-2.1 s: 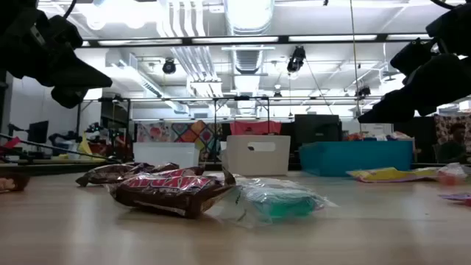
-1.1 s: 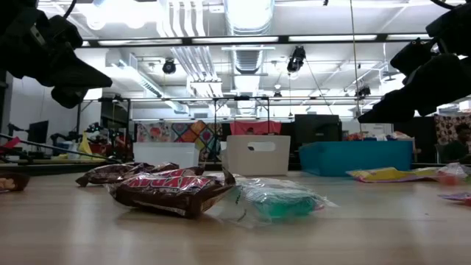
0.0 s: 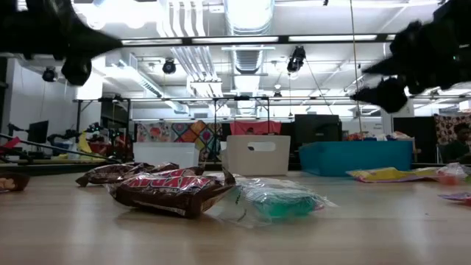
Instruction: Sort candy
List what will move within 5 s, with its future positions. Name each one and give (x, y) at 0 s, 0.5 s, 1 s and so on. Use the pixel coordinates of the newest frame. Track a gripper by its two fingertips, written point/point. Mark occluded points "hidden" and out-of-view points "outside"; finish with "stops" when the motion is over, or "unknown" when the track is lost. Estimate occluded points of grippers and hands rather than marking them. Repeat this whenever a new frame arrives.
dark brown candy bar: (109, 174) (109, 174) (109, 174) (109, 174) (109, 174) (109, 174) (109, 174) (111, 168) (128, 132) (163, 94) (164, 117)
robot's left gripper: (121, 42)/(121, 42) (116, 20)/(116, 20) (121, 81)/(121, 81) (103, 113)/(103, 113) (110, 124)/(110, 124) (113, 128)/(111, 127) (102, 165)/(102, 171) (98, 178)/(98, 181) (126, 112)/(125, 112) (154, 102)/(155, 102) (164, 127)/(165, 127)
robot's right gripper: (360, 79)/(350, 101) (343, 72)/(351, 92) (343, 75)/(356, 96) (343, 70)/(355, 92) (344, 55)/(353, 82) (343, 52)/(350, 80) (342, 61)/(350, 87) (342, 61)/(350, 87) (342, 61)/(350, 87) (338, 54)/(345, 83) (333, 66)/(348, 88)

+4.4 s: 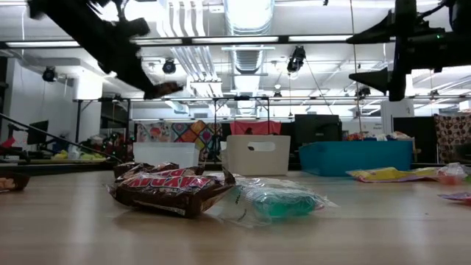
dark brown candy bar: (163, 90) (164, 112) (166, 135) hidden hidden hidden hidden hidden hidden hidden hidden
robot's left gripper: (154, 94)/(154, 94) (162, 123)/(164, 123) (160, 137)/(161, 137) (157, 141)/(159, 143) (164, 123)/(167, 124) (186, 46)/(187, 43) (176, 55)/(176, 52) (175, 57)/(175, 54) (173, 60)/(173, 58) (173, 61)/(173, 58) (174, 67)/(174, 65)
robot's right gripper: (341, 54)/(346, 84) (332, 64)/(346, 87) (339, 75)/(357, 95) (338, 84)/(356, 102) (338, 85)/(357, 105) (339, 86)/(360, 110) (348, 112)/(377, 134) (365, 140)/(393, 139) (366, 166)/(392, 155) (364, 180)/(393, 169) (366, 183)/(386, 177)

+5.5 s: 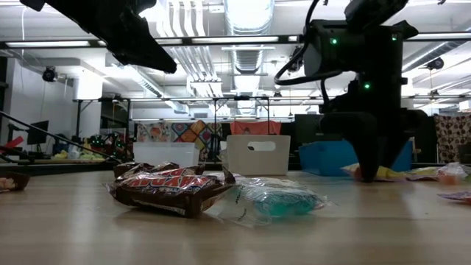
yellow candy packet: (375, 172) (348, 136) (321, 99) (327, 116) (334, 133) hidden hidden hidden hidden hidden hidden
robot's left gripper: (174, 70)/(175, 68) (175, 69)/(175, 67) (178, 62)/(179, 59) (178, 62)/(179, 59) (171, 73)/(172, 71) (170, 74)/(171, 71) (135, 96)/(135, 91) (101, 89)/(96, 83) (128, 113)/(124, 108) (133, 109)/(127, 102) (150, 138)/(125, 139)
robot's right gripper: (370, 181)/(381, 178) (359, 164)/(360, 163) (324, 101)/(324, 101) (329, 110)/(329, 110) (336, 135)/(337, 135) (334, 137)/(338, 136) (329, 112)/(333, 112) (345, 73)/(346, 76) (411, 45)/(407, 52) (445, 73)/(436, 80) (423, 39)/(412, 48)

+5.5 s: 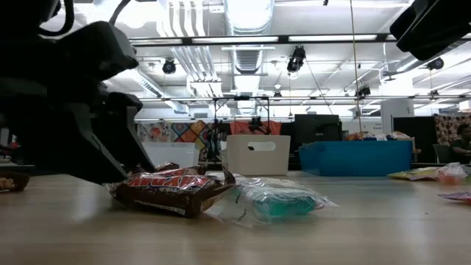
brown candy bar with red lettering: (168, 179) (170, 163) (164, 122) (172, 103) (174, 120) hidden hidden hidden hidden hidden hidden
robot's left gripper: (151, 172)/(131, 186) (147, 188)/(140, 195) (142, 148)/(140, 150) (163, 97)/(163, 98) (163, 124)/(163, 125) (166, 141)/(167, 142) (163, 137)/(165, 140) (165, 105)/(166, 100) (166, 70)/(164, 61) (173, 47)/(171, 38) (181, 16)/(179, 9)
robot's right gripper: (416, 39)/(405, 48) (414, 38)/(404, 47) (413, 36)/(403, 45) (388, 46)/(383, 51) (383, 49)/(380, 53) (383, 49)/(380, 53) (380, 49)/(377, 54) (404, 45)/(403, 52) outside (429, 100)/(445, 103) (433, 144)/(461, 145)

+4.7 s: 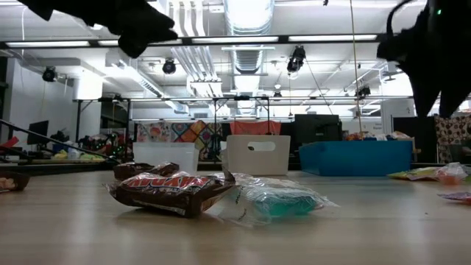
pink candy in clear wrapper: (451, 174) (450, 175) (447, 175) (404, 149) (361, 122) (322, 103) (287, 96) (270, 86) (253, 103) hidden hidden
robot's left gripper: (176, 35)/(174, 26) (182, 14)/(181, 8) (181, 24)/(180, 19) (183, 30)/(182, 26) (187, 43)/(187, 39) (185, 47)/(183, 41) (147, 33)/(139, 17) (103, 7)/outside (47, 69)/(28, 53) (29, 109)/outside outside
robot's right gripper: (425, 117)/(447, 118) (433, 155)/(463, 156) (441, 174)/(470, 176) (446, 176)/(450, 176) (410, 146)/(410, 146) (315, 104)/(315, 104) (286, 95)/(286, 95) (276, 84)/(276, 84) (254, 103)/(254, 103) (250, 115)/(254, 116) (252, 99)/(261, 101)

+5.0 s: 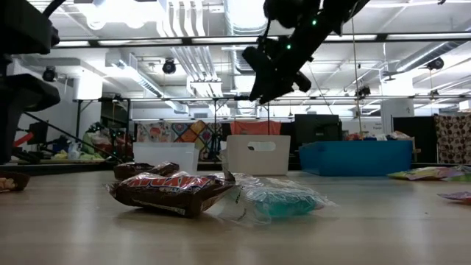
red and yellow candy packet: (462, 197) (462, 197) (462, 197) (462, 197) (462, 197) (462, 197) (462, 197) (462, 197) (457, 196) (451, 195) (446, 194)
robot's left gripper: outside outside outside (121, 106)/(115, 106) (176, 115)/(175, 116) (174, 135)/(172, 137) (189, 119)/(190, 114) (206, 90)/(203, 79) (201, 61)/(198, 48) (201, 60)/(198, 46) (200, 65)/(197, 51)
robot's right gripper: (252, 99)/(261, 101) (251, 60)/(258, 66) (256, 25)/(262, 35) (309, 24)/(311, 37) (337, 59)/(340, 71) (343, 57)/(348, 72) (397, 72)/(407, 88) outside outside outside outside/(461, 208)

